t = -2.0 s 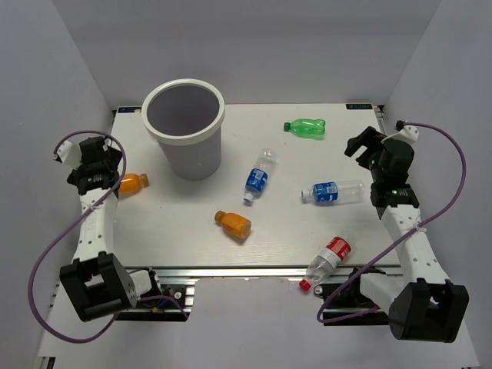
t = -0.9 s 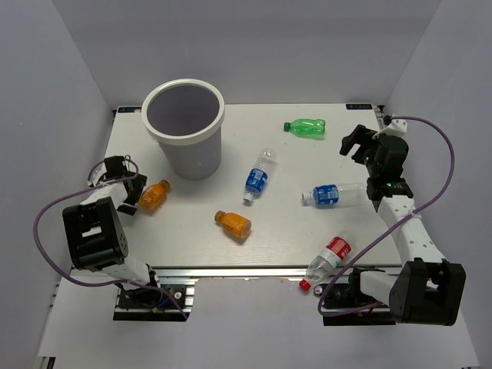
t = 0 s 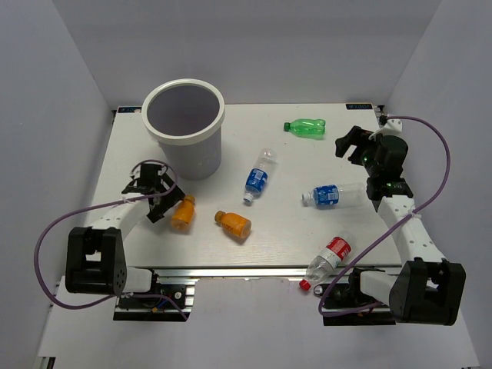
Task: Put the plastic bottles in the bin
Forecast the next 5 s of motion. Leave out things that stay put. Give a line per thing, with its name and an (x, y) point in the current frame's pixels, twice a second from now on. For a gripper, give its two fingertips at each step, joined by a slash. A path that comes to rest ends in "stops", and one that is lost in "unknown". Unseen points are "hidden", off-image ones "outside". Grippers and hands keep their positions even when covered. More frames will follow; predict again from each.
orange juice bottle: (184, 213) (194, 223) (205, 232) (213, 233) (205, 233) (193, 153) (175, 109) hidden hidden hidden hidden
orange juice bottle: (234, 224) (234, 224) (234, 224) (234, 224) (235, 223) (235, 223) (235, 223) (235, 223) (234, 224) (225, 201) (197, 105)
robot's left gripper: (162, 214)/(181, 199) (176, 220)/(197, 209) (174, 208)/(195, 197) (193, 231)/(215, 225) (201, 240)/(217, 234) (188, 160)/(206, 153) (160, 113)/(183, 103) (134, 100)/(160, 85) (140, 206)/(158, 186) (143, 214)/(160, 194) (146, 214)/(163, 195)
robot's right gripper: (338, 140)/(360, 145) (337, 140)/(359, 145) (334, 141)/(357, 145) (331, 146)/(354, 147) (332, 149)/(354, 151) (317, 158)/(338, 151) (271, 188)/(285, 169) (247, 210)/(256, 189) (231, 232)/(239, 212) (229, 226)/(235, 211) (191, 110)/(205, 92)

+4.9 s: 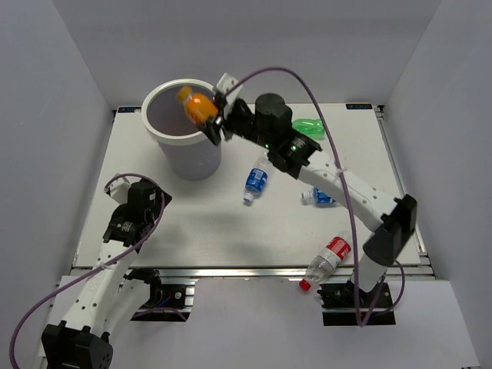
orange juice bottle: (199, 107) (188, 101) hidden hidden hidden hidden (201, 136) stops
small clear bottle with black cap: hidden hidden hidden hidden hidden (154, 132) (114, 94) (164, 74) hidden (176, 138) (176, 138)
robot's left gripper: (146, 214)/(163, 194) (144, 212)/(161, 193) (117, 191)/(129, 167) (126, 140)/(140, 123) (143, 131)/(157, 117) (147, 133)/(157, 125) (101, 97)/(113, 86) (158, 66)/(174, 61) (159, 83)/(185, 77) (120, 116)/(145, 100) (146, 192)/(163, 173)
robot's right gripper: (195, 124)/(208, 106) (183, 119)/(200, 101) (233, 97)/(255, 78) (288, 130)/(312, 121) (298, 134)/(322, 127) (300, 140)/(324, 134) (302, 150)/(326, 145) (298, 159)/(320, 155) (288, 162)/(309, 157) (269, 168)/(290, 166) (260, 162)/(281, 165)

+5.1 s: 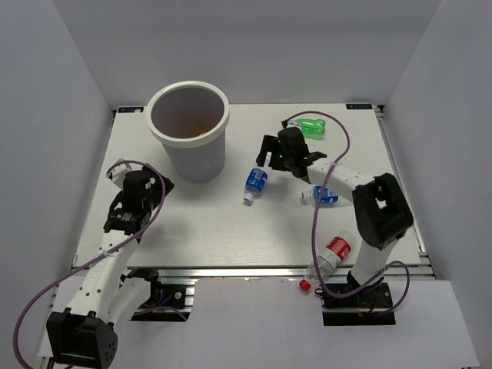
clear bottle with blue label: (259, 176) (260, 169) (258, 123) (229, 95) (191, 132) (199, 128) stops
clear bottle with red label: (329, 260) (329, 260) (329, 260) (329, 260) (329, 260) (329, 260) (329, 260) (329, 260) (328, 259) (319, 245) (279, 212)
robot's left gripper: (149, 198)/(167, 180) (153, 200)/(171, 182) (159, 201)/(176, 185) (169, 198)/(186, 184) (173, 199)/(190, 185) (178, 195)/(194, 183) (183, 199)/(199, 187) (184, 199)/(200, 188) (183, 203)/(199, 191) (182, 204)/(198, 192) (215, 199)/(230, 196)
robot's right gripper: (257, 160)/(278, 163) (254, 166)/(270, 169) (249, 118)/(265, 117) (199, 52)/(216, 43) (189, 102)/(209, 85) (283, 152)/(307, 149) (328, 192)/(351, 203) (325, 232)/(348, 247) (322, 245)/(345, 258) (324, 231)/(333, 235) (280, 199)/(287, 198)

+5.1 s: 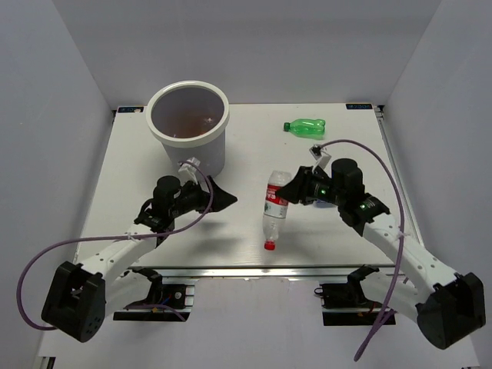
clear bottle with blue label: (334, 194) (334, 194) (334, 194) (334, 194) (333, 193) (332, 188) (324, 158) (256, 95) (184, 97) (178, 136) (176, 131)
clear bottle with red label: (275, 208) (259, 197) (247, 166) (223, 108) (209, 111) (197, 114) stops
robot's left gripper: (222, 199)/(236, 198) (253, 196)/(262, 202) (255, 187)/(260, 191) (200, 94)/(212, 91) (161, 96)/(183, 87) (149, 82)/(176, 74) (126, 133)/(150, 118) (151, 195)/(168, 178) (162, 211)/(179, 195) (164, 209)/(182, 194) (166, 205)/(183, 191)
robot's right gripper: (276, 192)/(282, 191) (257, 180)/(261, 178) (259, 171)/(268, 168) (319, 160)/(338, 170) (333, 180)/(352, 194) (328, 185)/(344, 201) (325, 172)/(336, 181) (236, 74)/(249, 67) (169, 104)/(183, 92) (177, 82)/(197, 68) (278, 70)/(298, 66)

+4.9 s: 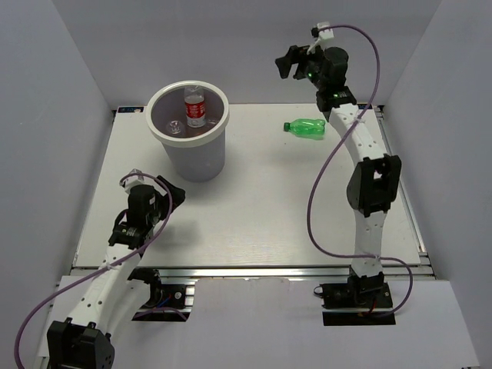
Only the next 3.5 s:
green plastic bottle: (305, 128) (305, 128) (305, 129) (301, 132) (279, 108) (202, 99) (186, 123) (193, 132)
robot's left gripper: (165, 205)/(183, 191) (168, 205)/(186, 191) (175, 200)/(192, 187) (178, 198)/(195, 186) (172, 193)/(189, 181) (166, 200)/(183, 187) (155, 195)/(172, 179) (144, 200)/(161, 181)
robot's right gripper: (275, 61)/(295, 57) (287, 105)/(304, 102) (292, 124)/(307, 117) (296, 138)/(304, 133) (276, 110)/(287, 101) (189, 91)/(199, 75) (189, 102)/(205, 78) (296, 134)/(319, 132)

